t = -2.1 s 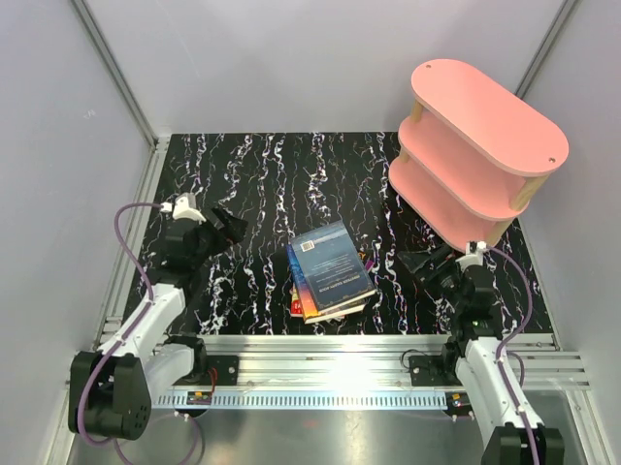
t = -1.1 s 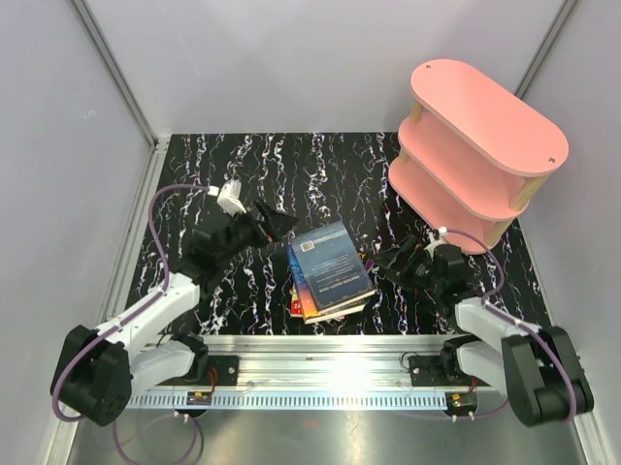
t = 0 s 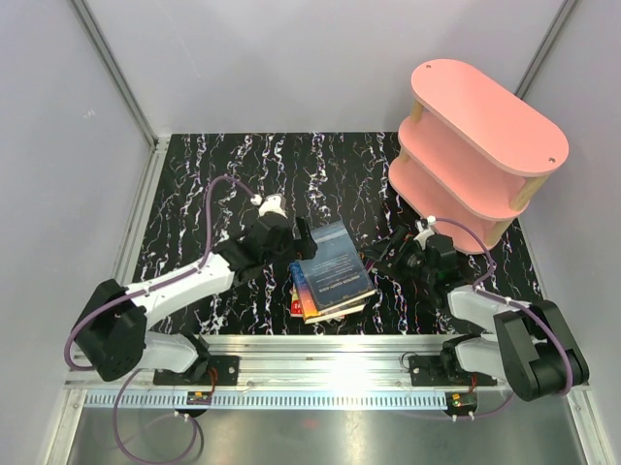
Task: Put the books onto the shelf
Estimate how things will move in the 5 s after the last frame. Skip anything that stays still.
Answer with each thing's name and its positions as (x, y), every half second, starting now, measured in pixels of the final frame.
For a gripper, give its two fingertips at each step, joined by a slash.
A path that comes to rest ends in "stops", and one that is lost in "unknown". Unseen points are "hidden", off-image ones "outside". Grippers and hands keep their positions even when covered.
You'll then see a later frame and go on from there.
dark blue book: (333, 265) (336, 266) (336, 266) (337, 266) (355, 268) (364, 269) (393, 231) (441, 138) (473, 104) (487, 107) (500, 118)
robot's left gripper: (285, 250)/(315, 246) (294, 253)/(319, 251) (301, 250)/(327, 249) (300, 255)/(326, 254) (323, 259)/(349, 259) (326, 260)/(354, 261) (326, 247)/(359, 249) (318, 260)/(351, 262) (322, 237)/(354, 241) (328, 236)/(356, 240) (331, 243)/(358, 246)
robot's right gripper: (361, 250)/(374, 264) (360, 252)/(373, 266) (359, 252)/(372, 266) (358, 252)/(372, 265) (358, 253)/(371, 266) (371, 254)/(374, 256) (391, 226)/(395, 227) (445, 107)/(452, 108) (467, 101)/(474, 104) (510, 94)/(514, 98) (530, 116)/(535, 121)

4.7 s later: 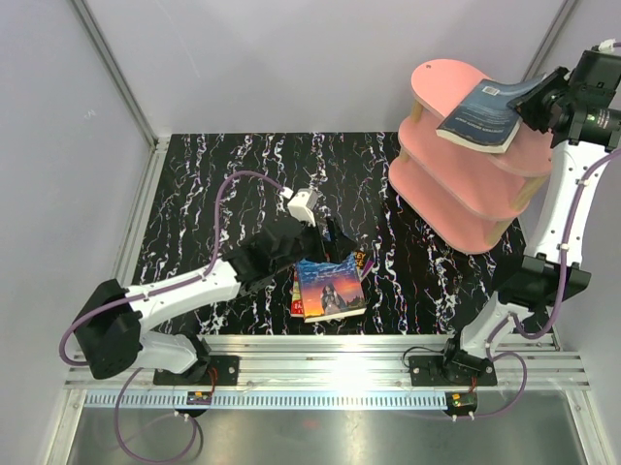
dark blue book: (493, 112) (506, 122) (507, 113) stops
blue and orange Jane Eyre book: (328, 277) (328, 277) (328, 277) (328, 277) (328, 277) (328, 277) (330, 277) (339, 278) (347, 281) stops
red 13-Storey Treehouse book: (327, 281) (327, 281) (327, 281) (327, 281) (327, 281) (327, 281) (328, 281) (334, 282) (341, 284) stops
robot's left gripper: (328, 240)/(356, 244) (330, 245)/(357, 249) (329, 251)/(356, 254) (323, 251)/(351, 252) (286, 251)/(318, 248) (288, 267)/(320, 264) (295, 265)/(326, 261) (308, 266)/(338, 264) (316, 267)/(346, 265) stops
robot's right gripper: (512, 105)/(516, 110) (533, 117)/(537, 123) (525, 96)/(545, 125) (528, 115)/(554, 146) (485, 192)/(510, 217) (370, 246)/(393, 255) (356, 261)/(381, 270) (348, 259)/(370, 269) (356, 264)/(370, 270) (362, 267)/(373, 271) (361, 266)/(375, 272)

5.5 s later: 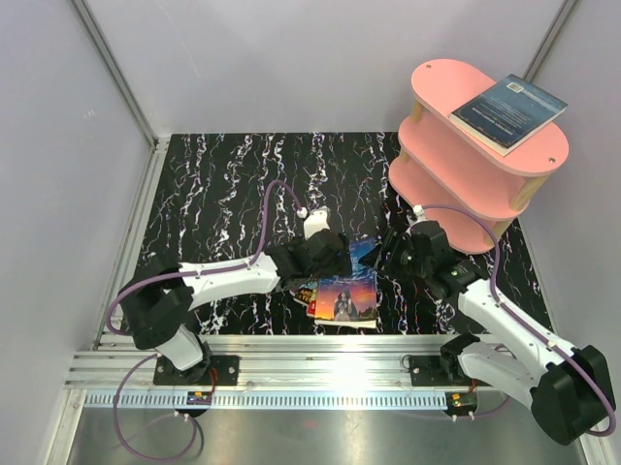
blue and orange Jane Eyre book: (347, 282) (343, 283) (340, 283) (337, 283) (342, 278) (371, 219) (463, 127) (471, 131) (408, 197) (378, 221) (378, 220)
robot's left gripper: (320, 265)/(350, 264) (316, 264)/(347, 262) (315, 263)/(345, 262) (312, 262)/(342, 259) (305, 260)/(337, 258) (275, 260)/(307, 256) (276, 266)/(308, 262) (279, 270)/(310, 267) (280, 278)/(311, 276) (281, 256)/(312, 252) (318, 182)/(344, 181)
robot's right gripper: (360, 261)/(374, 268) (365, 271)/(369, 273) (360, 270)/(367, 273) (355, 269)/(361, 272) (356, 262)/(360, 263) (381, 207)/(384, 208) (508, 81)/(513, 82) outside outside (399, 130)/(434, 134) (375, 228)/(397, 244)

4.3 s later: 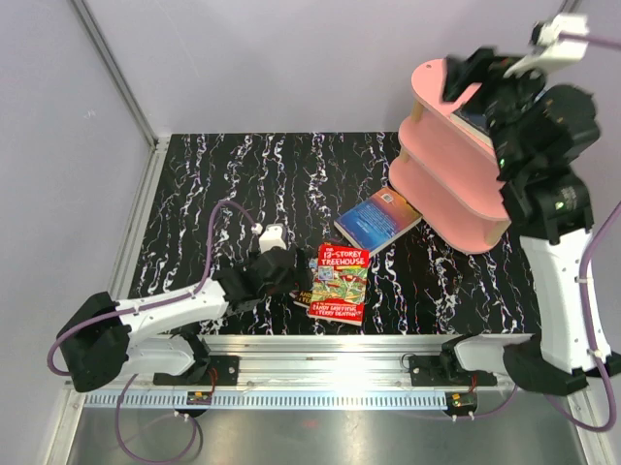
blue and orange Jane Eyre book: (378, 221) (378, 221) (377, 220) (376, 220) (372, 222) (370, 229) (369, 237) (372, 238) (376, 242) (390, 228) (455, 153)
red 13-Storey Treehouse book: (340, 284) (340, 284) (340, 284) (340, 284) (340, 284) (333, 288) (324, 293) (324, 295) (321, 300) (316, 308) (316, 308)
black and purple Treehouse book: (330, 281) (330, 281) (330, 281) (330, 281) (330, 281) (324, 283) (317, 287) (316, 287) (313, 291) (310, 296) (310, 296)
robot's left gripper: (279, 275)/(311, 273) (298, 197)/(326, 193) (334, 190)/(359, 192) (357, 208)/(380, 216) (349, 218)/(372, 222) (352, 223)/(373, 227) (353, 225)/(373, 229) (356, 229)/(375, 233) (355, 231)/(374, 234) (330, 237)/(349, 236) (325, 236)/(345, 235)
robot's right gripper: (448, 58)/(488, 60) (375, 226)/(400, 240) (385, 225)/(405, 245) (379, 219)/(396, 238) (382, 220)/(393, 233) (383, 228)/(395, 244) (379, 239)/(390, 252) (372, 232)/(380, 240) (375, 238)/(378, 242) (384, 241)/(389, 245) (448, 170)/(455, 171)

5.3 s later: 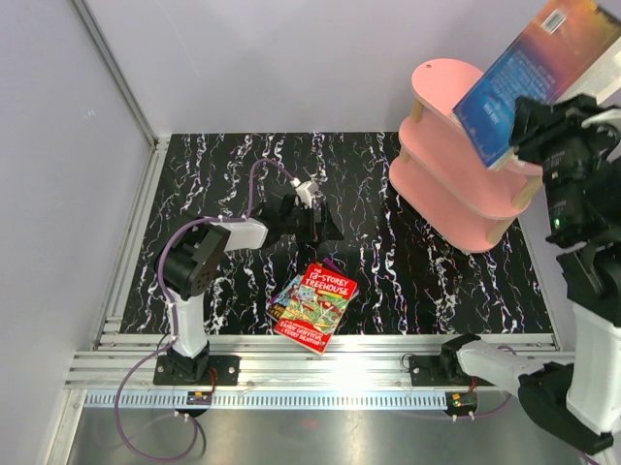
blue and orange Jane Eyre book: (539, 79) (552, 87) (565, 95) (547, 97) (532, 100) (524, 102) (521, 103) stops
robot's left gripper: (322, 238)/(343, 238) (323, 240)/(342, 240) (323, 243)/(341, 243) (324, 244)/(342, 243) (324, 244)/(342, 244) (324, 244)/(342, 244) (324, 244)/(342, 244) (324, 244)/(342, 244) (324, 244)/(342, 244) (312, 252)/(332, 251) (288, 251)/(314, 251)
robot's right gripper: (520, 95)/(532, 99) (517, 68)/(531, 69) (586, 88)/(593, 96) (550, 87)/(555, 94) (535, 97)/(538, 105) (529, 101)/(531, 109) (527, 102)/(529, 110) (523, 87)/(534, 117) (537, 102)/(555, 135) (483, 180)/(503, 207) (361, 267)/(383, 282)

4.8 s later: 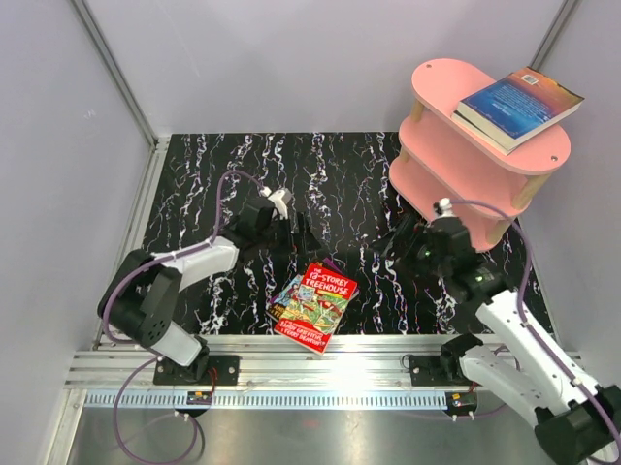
red 13-Storey Treehouse book: (316, 308) (317, 308) (320, 308) (327, 308) (339, 303) (397, 184) (496, 91) (534, 81) (542, 92) (535, 98) (531, 102)
black and purple Treehouse book: (310, 296) (310, 296) (312, 297) (319, 299) (328, 303) stops
robot's left gripper: (295, 248)/(320, 246) (295, 277)/(322, 281) (299, 279)/(326, 283) (311, 279)/(338, 283) (320, 278)/(347, 282) (303, 276)/(331, 279) (300, 279)/(328, 282) (300, 276)/(327, 279) (300, 275)/(327, 278) stops
robot's right gripper: (372, 245)/(396, 260) (349, 279)/(369, 295) (330, 292)/(347, 304) (344, 293)/(348, 296) (354, 291)/(358, 293) (391, 184)/(397, 185) (542, 39)/(549, 43) (562, 74)/(566, 79) (578, 96)/(579, 101) (562, 96)/(562, 101) (559, 78)/(562, 111)

